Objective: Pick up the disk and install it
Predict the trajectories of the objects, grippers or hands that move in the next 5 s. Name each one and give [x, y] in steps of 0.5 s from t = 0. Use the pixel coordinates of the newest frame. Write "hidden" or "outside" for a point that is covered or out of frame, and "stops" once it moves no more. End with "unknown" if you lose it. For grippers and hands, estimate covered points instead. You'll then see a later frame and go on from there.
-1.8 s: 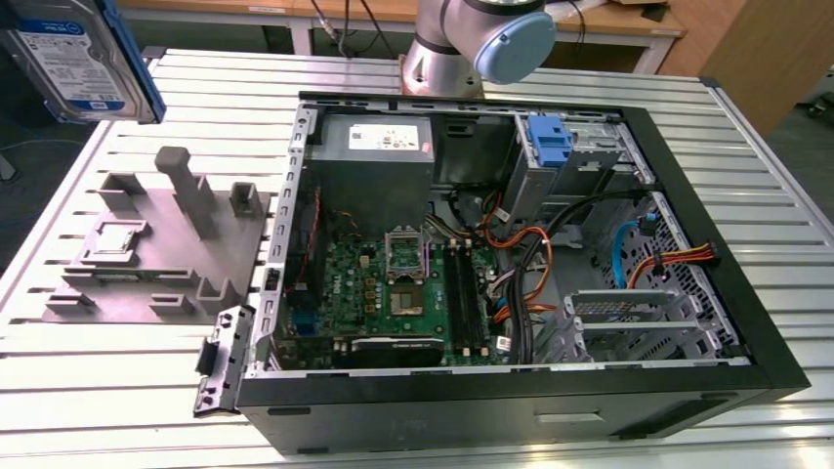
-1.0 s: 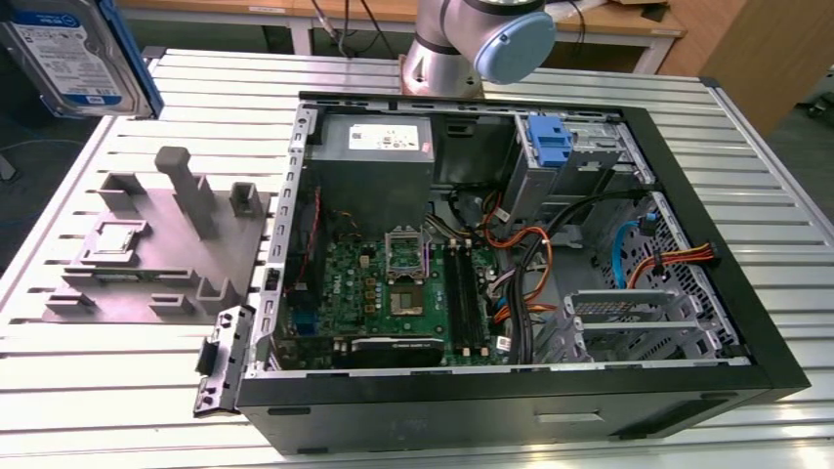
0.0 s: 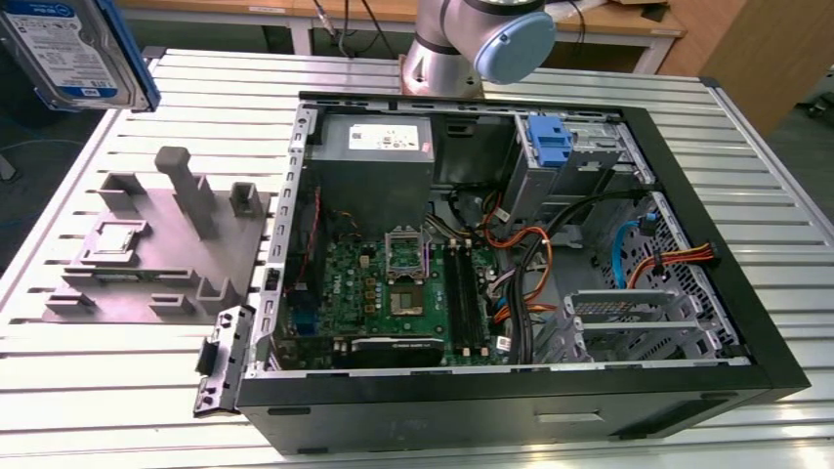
hard disk in blue caddy: [73, 40] [72, 39] [71, 37] [70, 36] [71, 35] [71, 35] [72, 35] [73, 35] [71, 32] [68, 26] [65, 21]

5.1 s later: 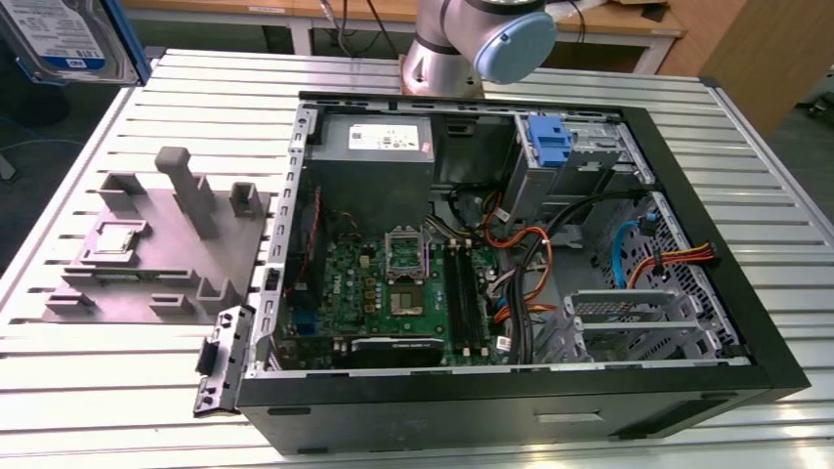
hard disk in blue caddy: [64, 20] [62, 22] [60, 23] [57, 27] [55, 30] [53, 33] [51, 30] [49, 28] stops

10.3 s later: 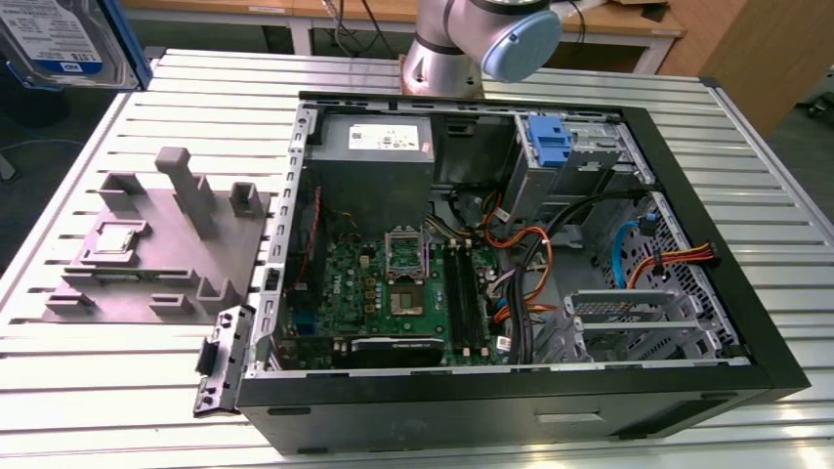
hard disk in blue caddy: [64, 22] [66, 22] [68, 22] [71, 22] [75, 22] [78, 22] [80, 22] [83, 22] stops

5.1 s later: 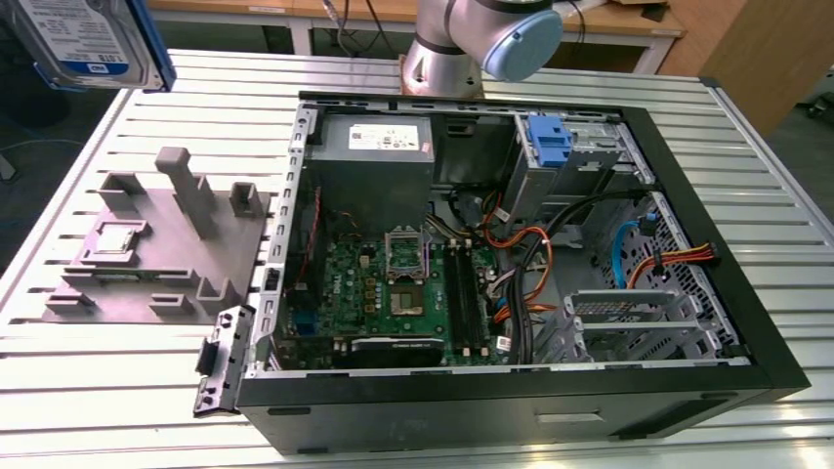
hard disk in blue caddy: [90, 22] [91, 22] [92, 22] [94, 22] [95, 22] [97, 22] [100, 22] [102, 22] stops

